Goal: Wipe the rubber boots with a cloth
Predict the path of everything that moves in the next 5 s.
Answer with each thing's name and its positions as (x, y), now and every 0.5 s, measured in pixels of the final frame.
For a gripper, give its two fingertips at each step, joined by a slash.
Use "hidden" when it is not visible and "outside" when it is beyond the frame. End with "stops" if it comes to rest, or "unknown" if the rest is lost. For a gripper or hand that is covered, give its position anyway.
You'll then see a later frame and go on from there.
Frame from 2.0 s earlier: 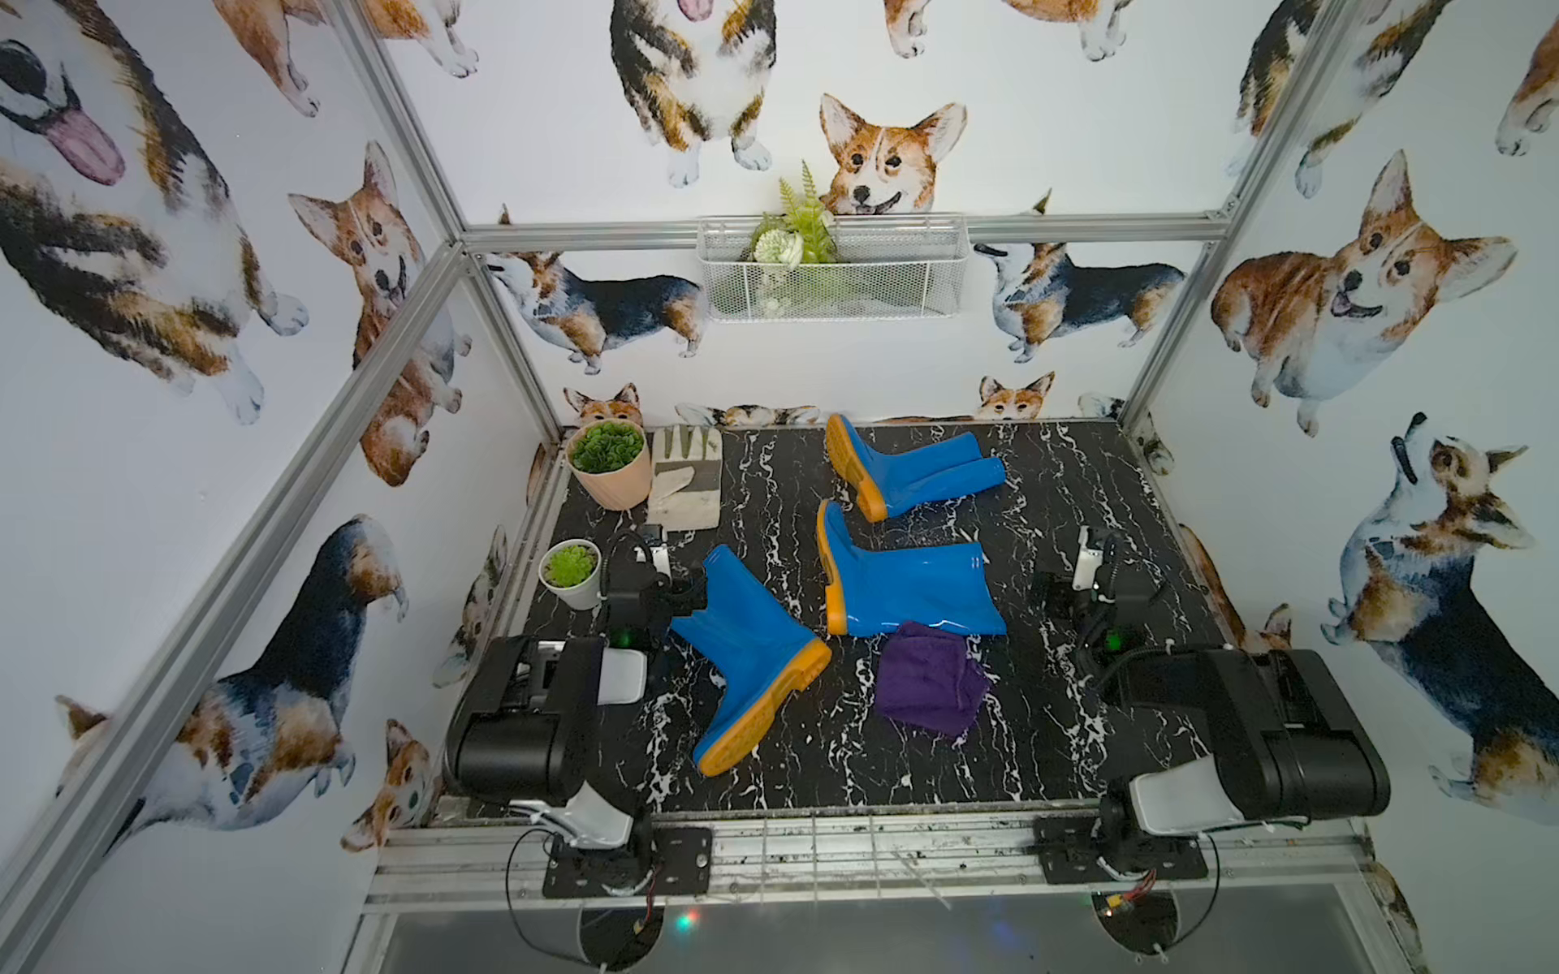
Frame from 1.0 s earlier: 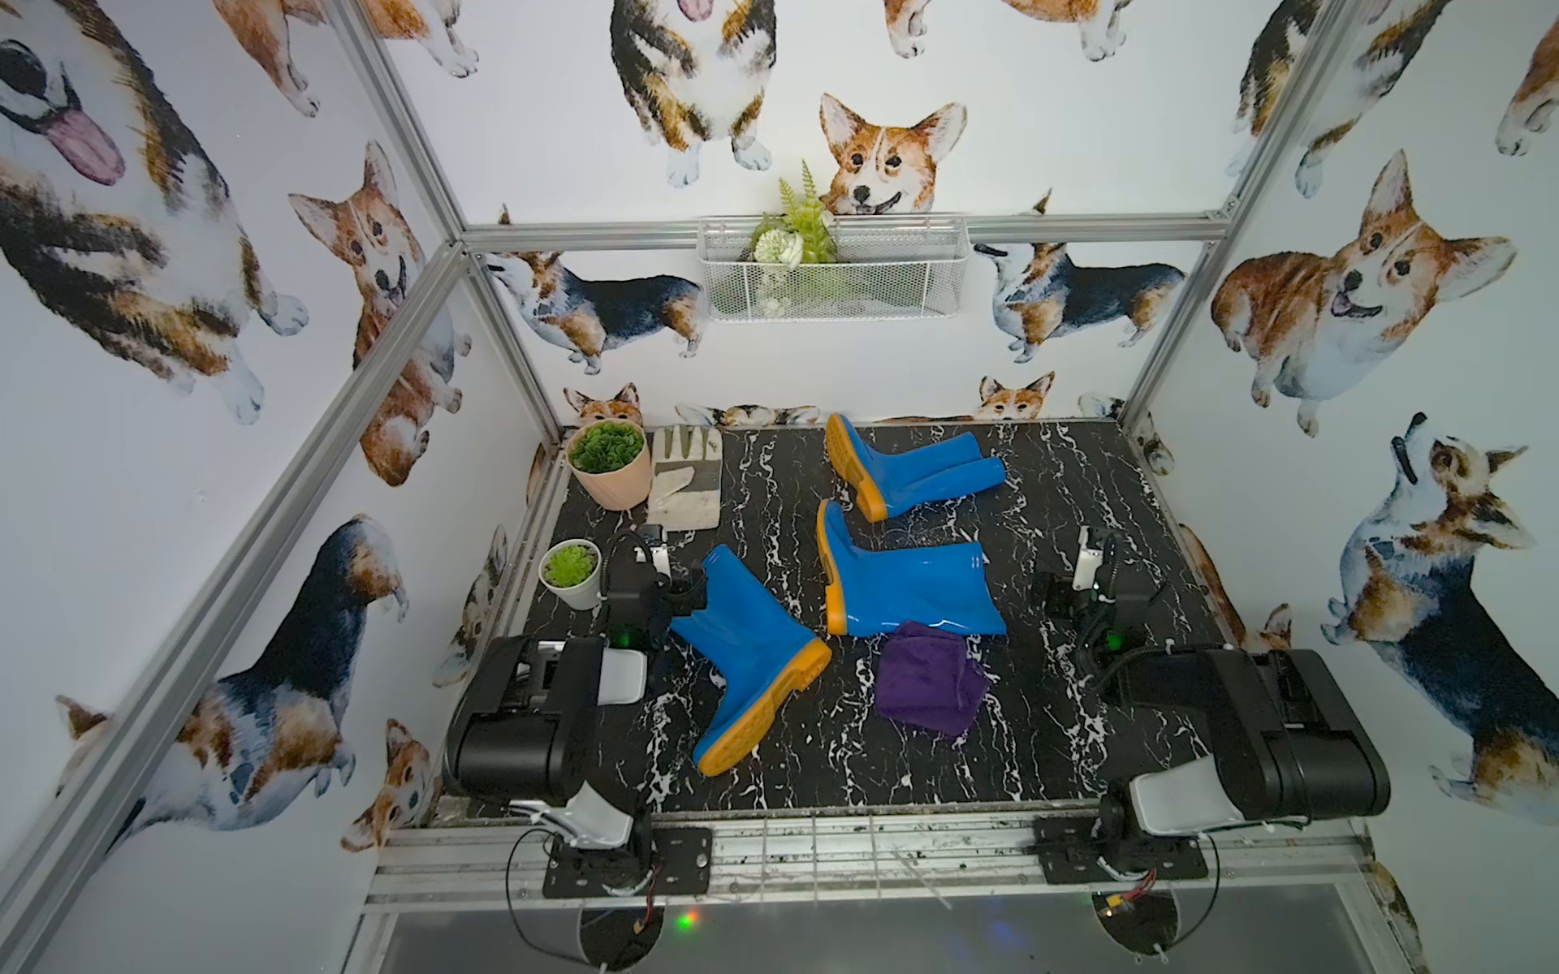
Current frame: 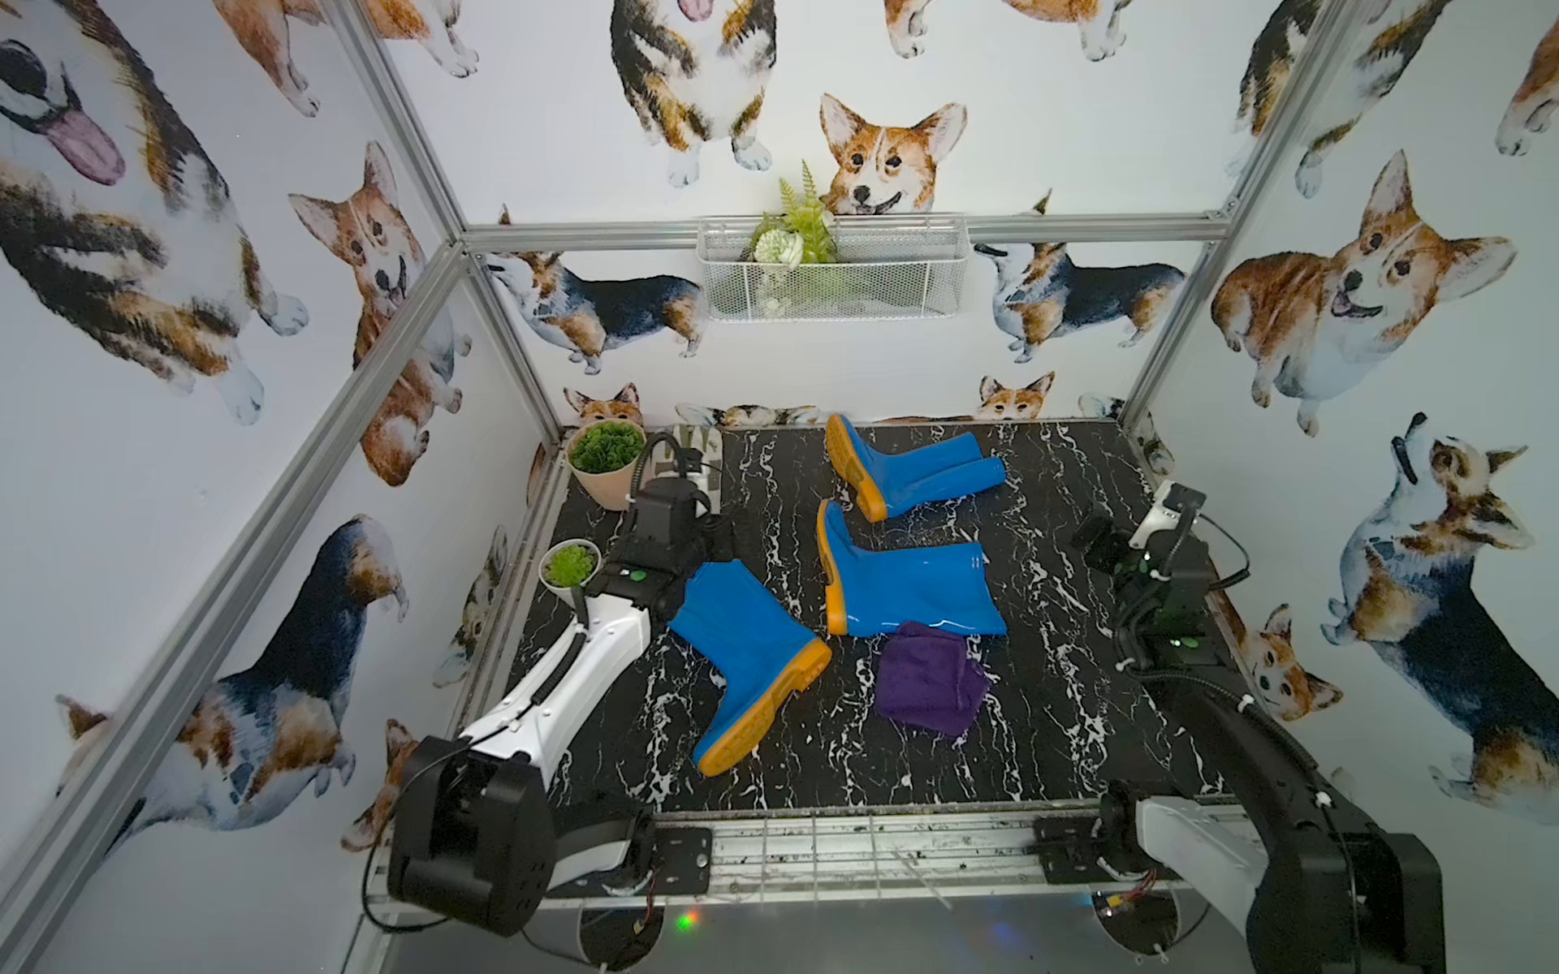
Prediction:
purple cloth: (928, 679) (928, 679) (923, 687) (921, 684) (931, 694) (979, 665) (1035, 611) (1020, 618) (968, 637) (924, 632) (904, 633)
blue rubber boot with orange sole: (896, 582) (896, 582) (896, 582) (896, 582) (896, 582) (896, 582) (896, 582) (929, 608) (930, 645) stops
left gripper: (728, 521)/(731, 553) (840, 684)/(823, 726) (799, 711)/(784, 743) (750, 694)/(733, 726) (777, 662)/(763, 694) (818, 582)/(814, 618) (843, 538)/(843, 570) (893, 580)/(888, 611) (893, 613)/(888, 642) (876, 620)/(871, 651) (871, 625)/(865, 657)
right gripper: (1081, 528)/(1089, 560) (938, 638)/(940, 684) (909, 667)/(918, 706) (921, 670)/(928, 706) (894, 670)/(904, 689) (972, 638)/(974, 655) (1038, 594)/(1040, 611) (1030, 597)/(1033, 614) (970, 617)/(975, 632) (923, 609)/(927, 624) (900, 608)/(905, 622)

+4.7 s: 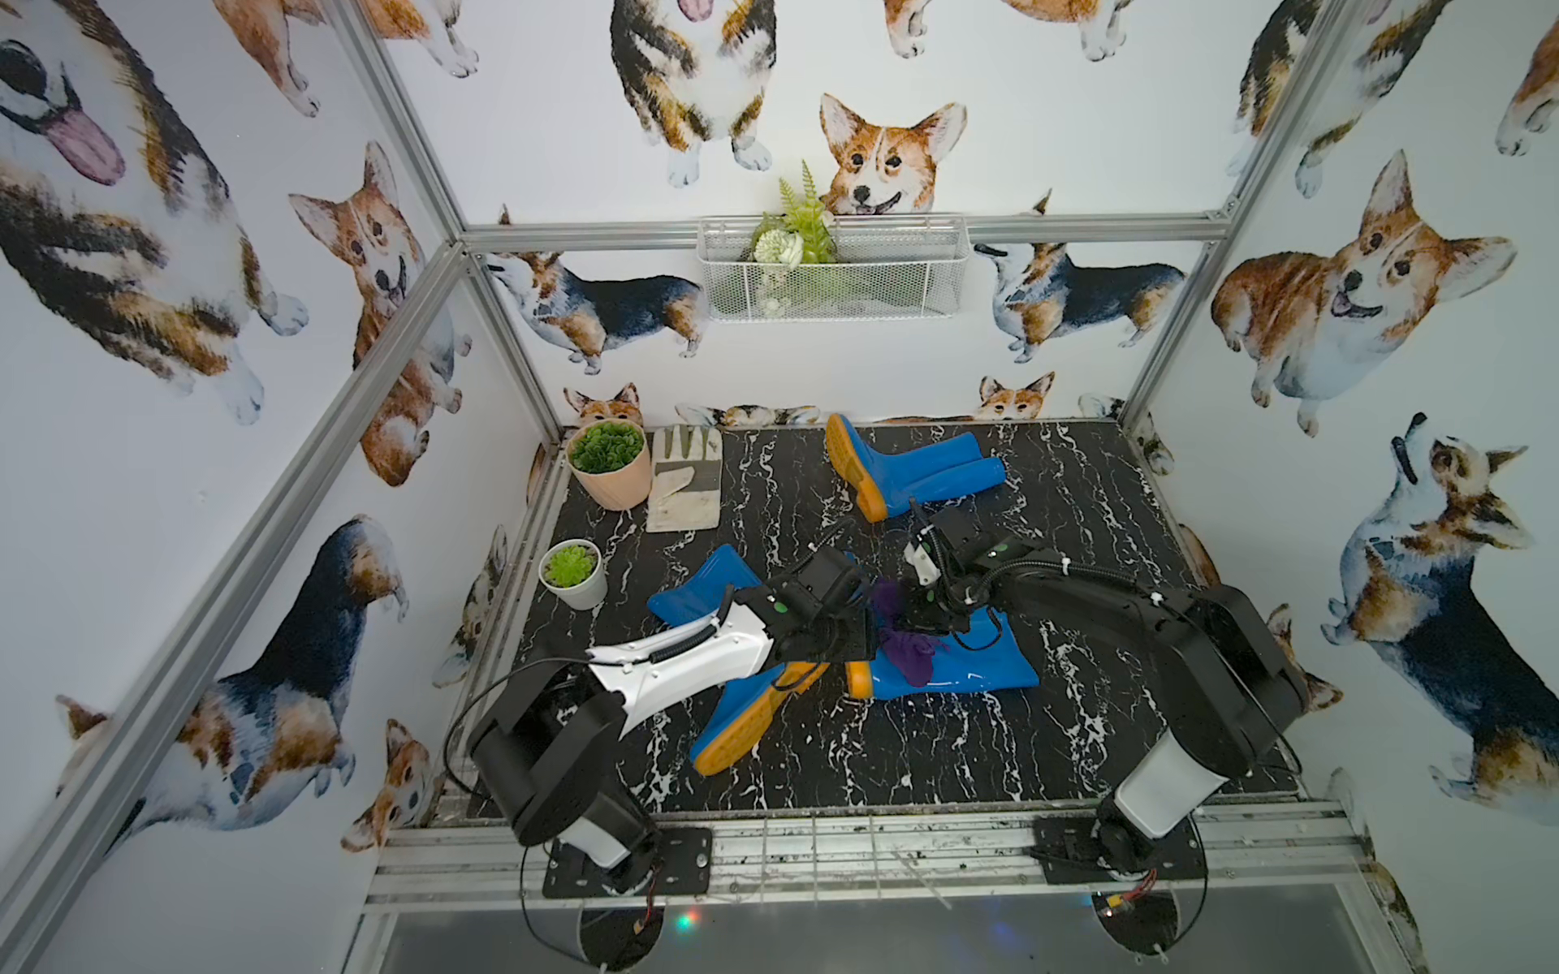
purple cloth: (906, 631) (903, 634) (900, 637) (967, 605) (926, 608) (910, 612) (923, 611) (962, 609) (931, 634) (963, 627) (956, 629)
right gripper: (904, 606)/(909, 621) (897, 609)/(902, 623) (890, 611)/(895, 625) (959, 578)/(964, 593) (915, 581)/(919, 596) (900, 586)/(905, 600) (917, 584)/(922, 599) (957, 585)/(962, 600) (920, 611)/(925, 627) (957, 608)/(962, 622) (955, 616)/(960, 630)

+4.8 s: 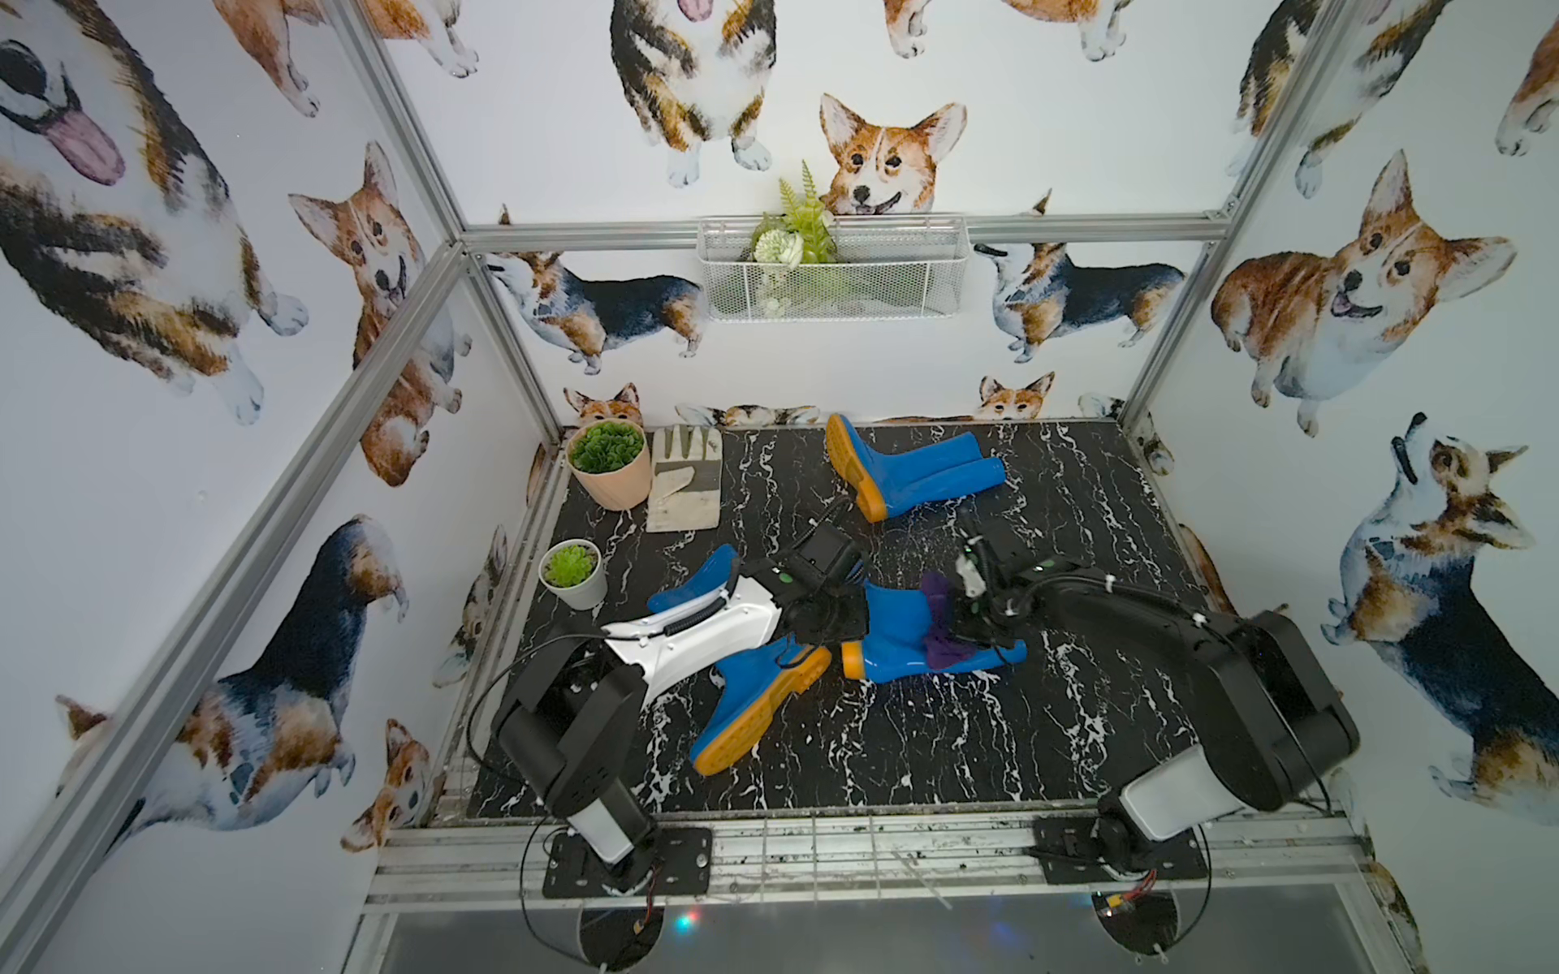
purple cloth: (950, 626) (964, 634) (978, 641) (981, 647) (943, 645) (904, 643) (996, 614) (894, 633) (1038, 609) (989, 607) (1027, 602)
blue rubber boot with orange sole: (916, 626) (916, 632) (916, 638) (916, 639) (915, 619) (913, 599) (909, 589) (923, 575) (916, 584) (912, 588) (943, 624)
left gripper: (870, 604)/(862, 638) (870, 617)/(862, 651) (870, 630)/(862, 664) (869, 635)/(862, 669) (863, 609)/(860, 643) (857, 582)/(857, 616) (855, 577)/(867, 606) (850, 572)/(860, 599) (857, 580)/(872, 606) (857, 580)/(870, 608) (897, 599)/(893, 632)
right gripper: (950, 614)/(955, 628) (963, 619)/(968, 633) (976, 624)/(981, 639) (978, 629)/(983, 644) (935, 631)/(941, 647) (892, 633)/(899, 650) (987, 604)/(991, 621) (894, 638)/(901, 655) (1038, 601)/(1040, 618) (989, 596)/(993, 613) (1028, 593)/(1031, 610)

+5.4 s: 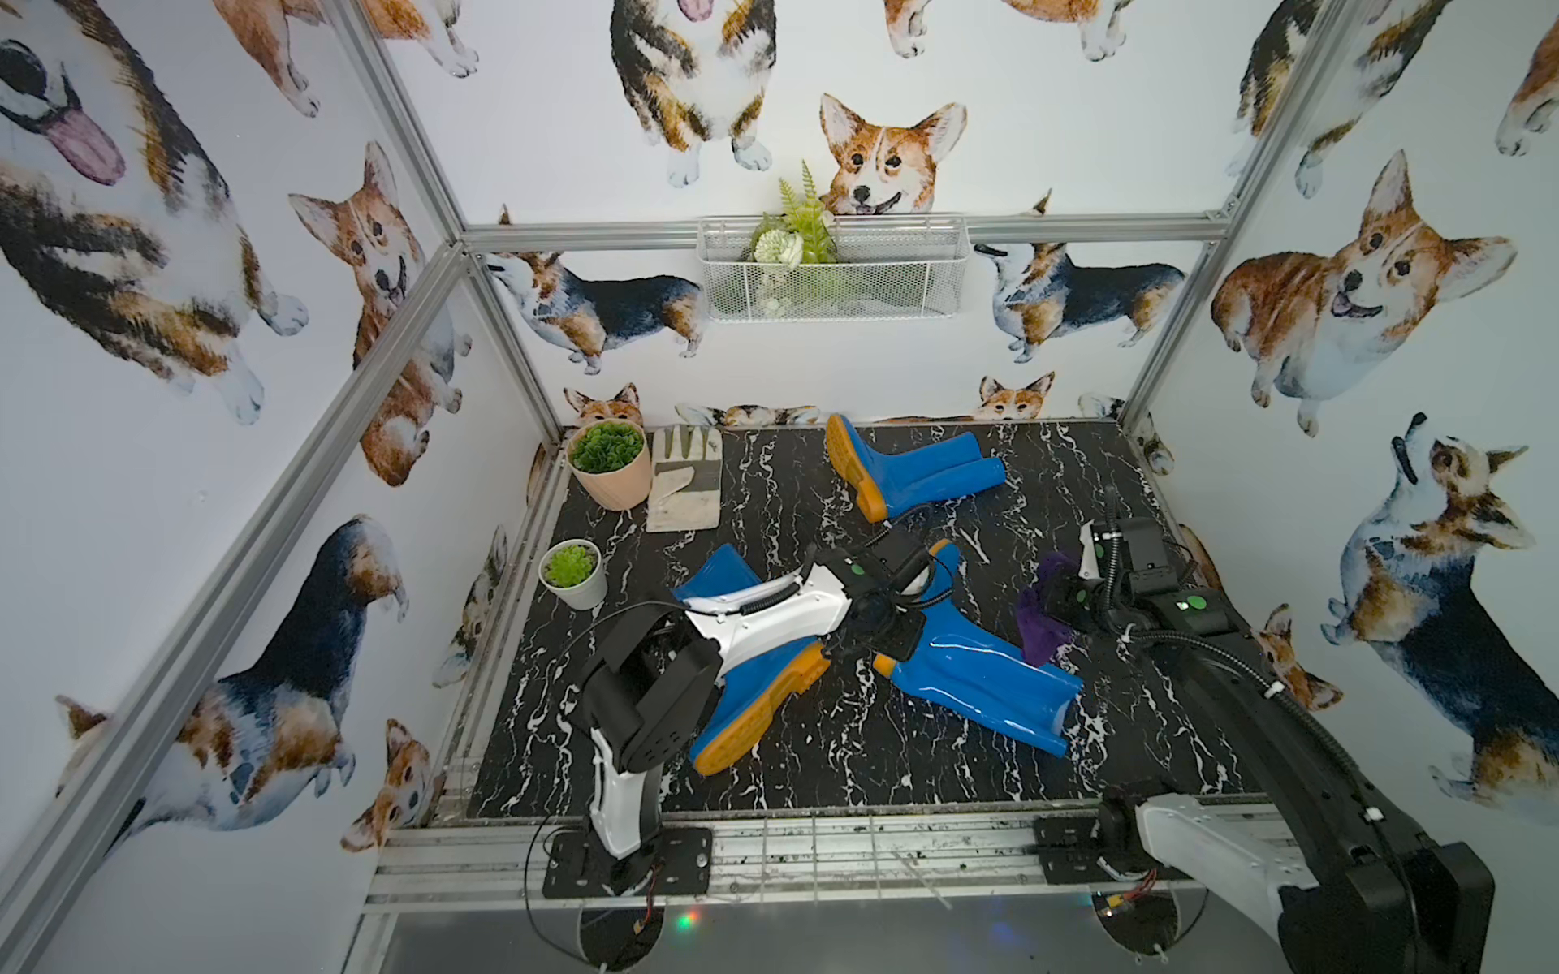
purple cloth: (1047, 609) (977, 606) (928, 594) (947, 638) (946, 638) (926, 592) (923, 556) (904, 597) (904, 600) (933, 562) (1006, 553)
blue rubber boot with orange sole: (967, 662) (962, 672) (960, 662) (960, 659) (960, 656) (960, 655) (960, 655) (960, 655) (960, 655) (948, 642) (939, 639)
left gripper: (926, 621)/(906, 657) (906, 640)/(889, 677) (899, 636)/(882, 672) (896, 633)/(882, 671) (894, 631)/(882, 668) (892, 621)/(882, 660) (893, 621)/(884, 660) (891, 623)/(881, 662) (890, 623)/(880, 662) (880, 622)/(872, 658) (895, 628)/(876, 664)
right gripper: (1050, 594)/(1055, 611) (984, 582)/(989, 597) (938, 570)/(943, 584) (952, 626)/(957, 641) (951, 628)/(955, 642) (933, 579)/(938, 593) (928, 539)/(933, 553) (908, 589)/(913, 603) (905, 586)/(910, 600) (939, 543)/(944, 558) (1022, 535)/(1027, 550)

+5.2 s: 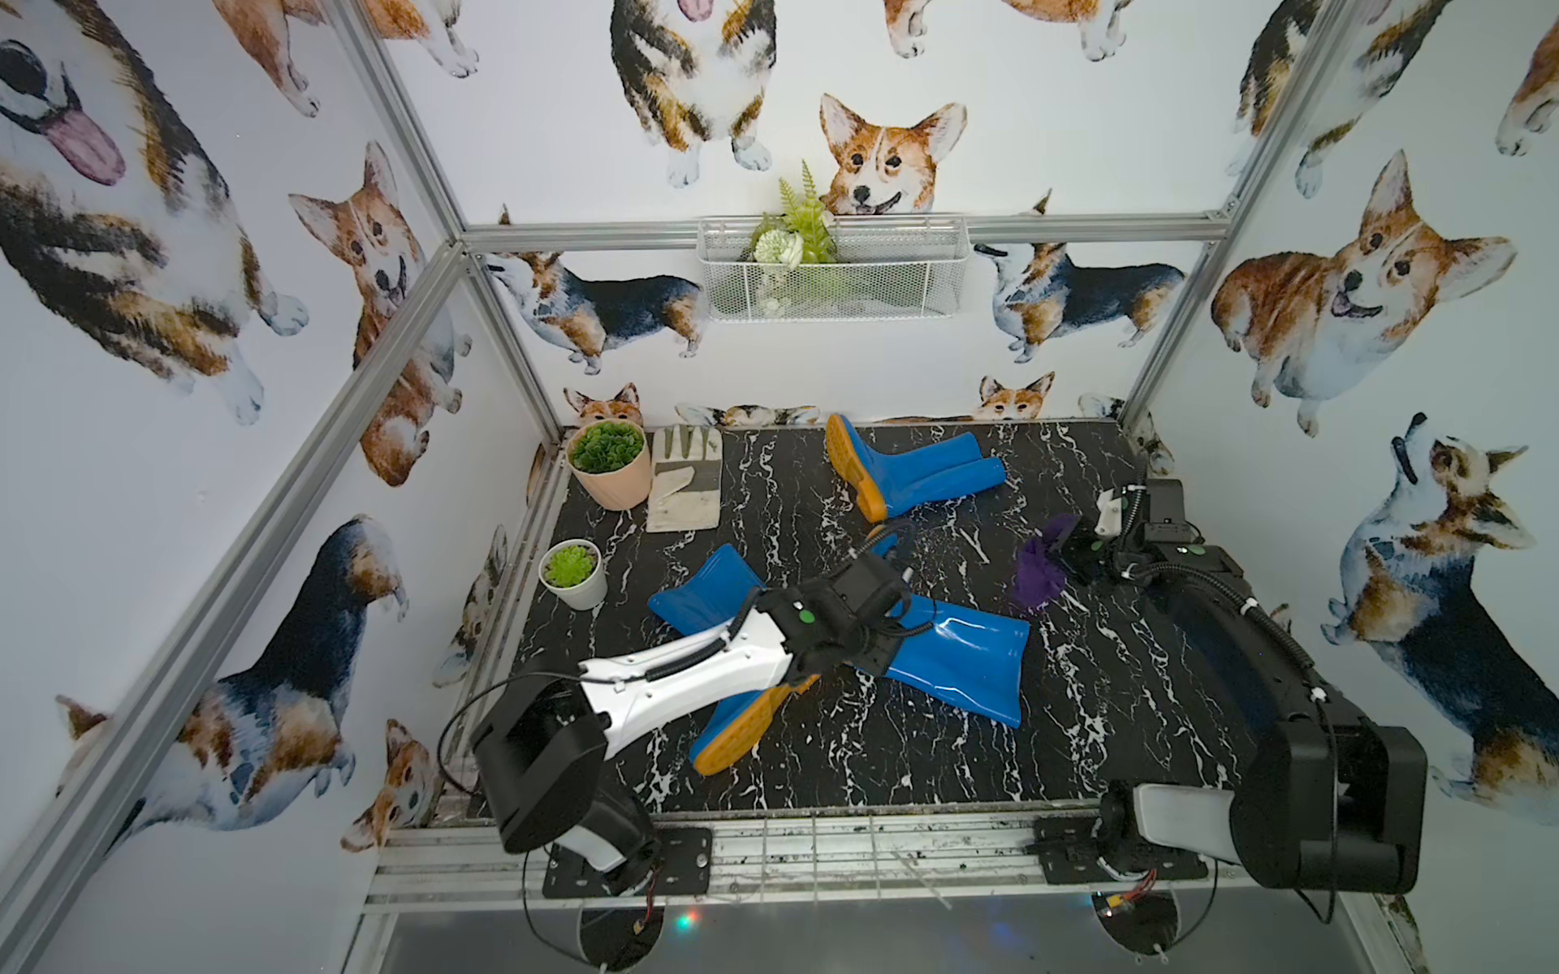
purple cloth: (1043, 565) (1059, 582) (1068, 588) (1098, 575) (1128, 558) (1098, 574) (1080, 623) (1069, 654) (1061, 597) (1043, 583) (1011, 601)
blue rubber boot with orange sole: (938, 643) (923, 630) (920, 623) (957, 618) (1012, 618) (975, 630) (955, 631) stops
left gripper: (909, 633)/(882, 670) (1045, 695)/(1019, 728) (1084, 692)/(1062, 724) (1110, 631)/(1089, 662) (1057, 551)/(1039, 583) (903, 571)/(895, 608) (876, 580)/(868, 612) (875, 584)/(869, 617) (865, 612)/(863, 643) (854, 607)/(851, 634) (865, 597)/(857, 618)
right gripper: (1062, 548)/(1067, 562) (1076, 566)/(1081, 581) (1085, 571)/(1090, 586) (1116, 570)/(1121, 584) (1142, 562)/(1147, 577) (1105, 562)/(1110, 576) (1086, 599)/(1091, 614) (1073, 620)/(1078, 635) (1062, 570)/(1067, 584) (1039, 559)/(1044, 573) (1001, 572)/(1006, 587)

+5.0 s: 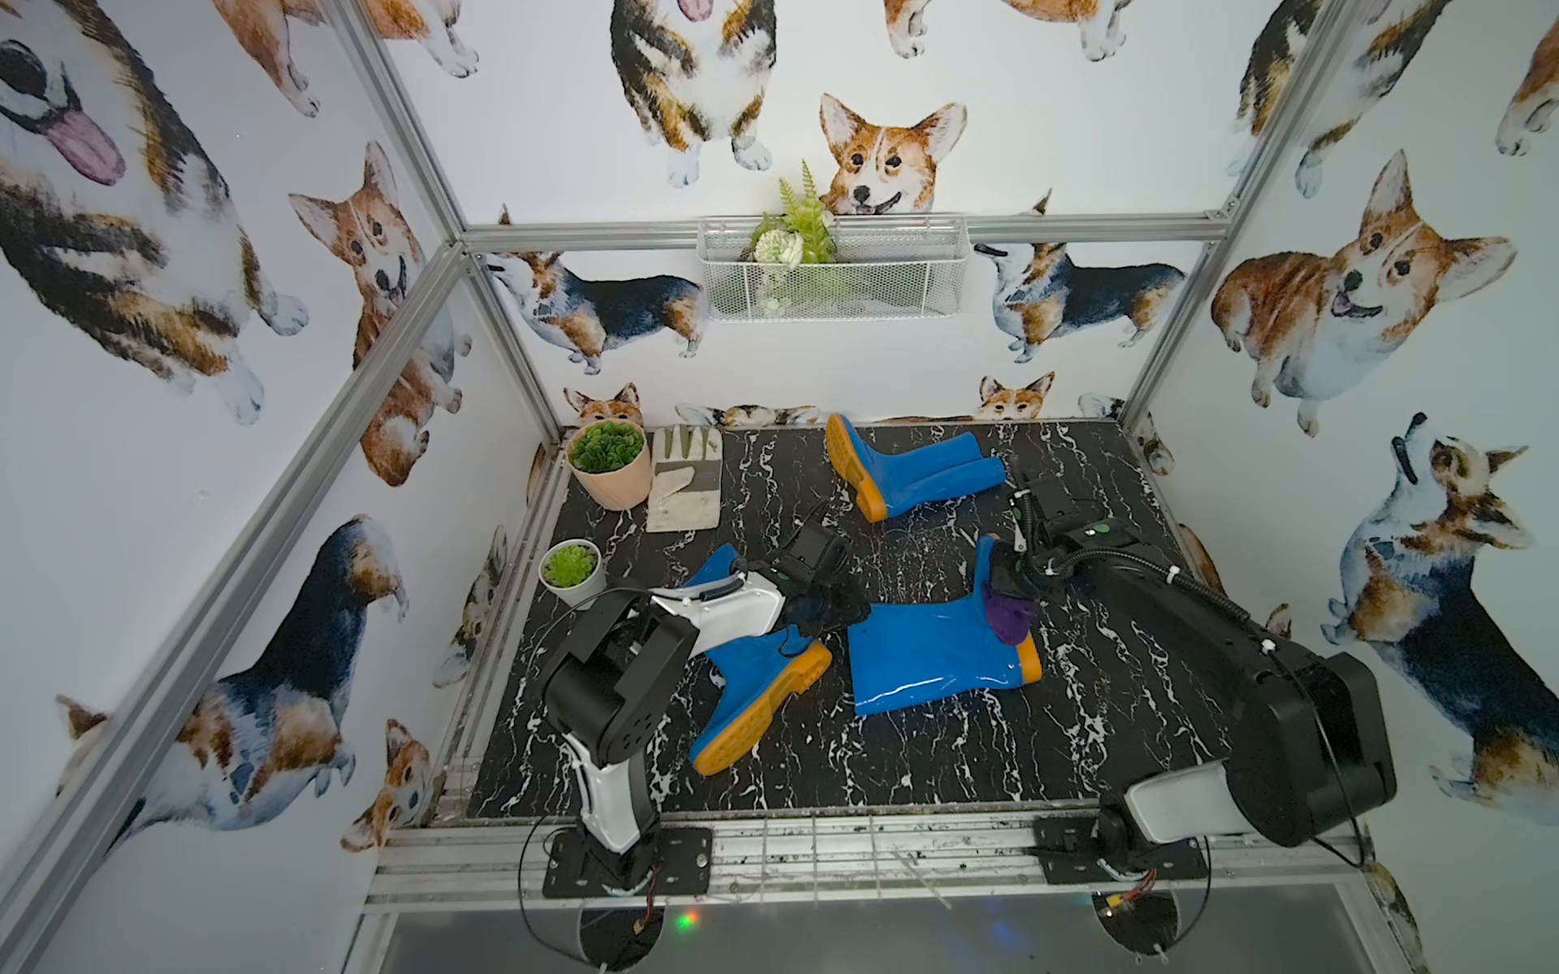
purple cloth: (1011, 601) (1038, 592) (971, 612) (903, 624) (960, 599) (1006, 573) (993, 567) (930, 604) (1000, 572) (972, 594) (860, 628)
blue rubber boot with orange sole: (950, 640) (960, 638) (972, 638) (965, 640) (952, 631) (952, 626) (951, 626) (934, 629) (930, 628) (938, 616) (935, 606)
right gripper: (1001, 572)/(1006, 587) (1026, 562)/(1030, 577) (961, 587)/(965, 601) (893, 598)/(898, 612) (959, 579)/(964, 594) (1007, 551)/(1012, 565) (992, 539)/(997, 553) (919, 570)/(924, 585) (995, 539)/(1000, 554) (979, 567)/(984, 582) (843, 599)/(850, 614)

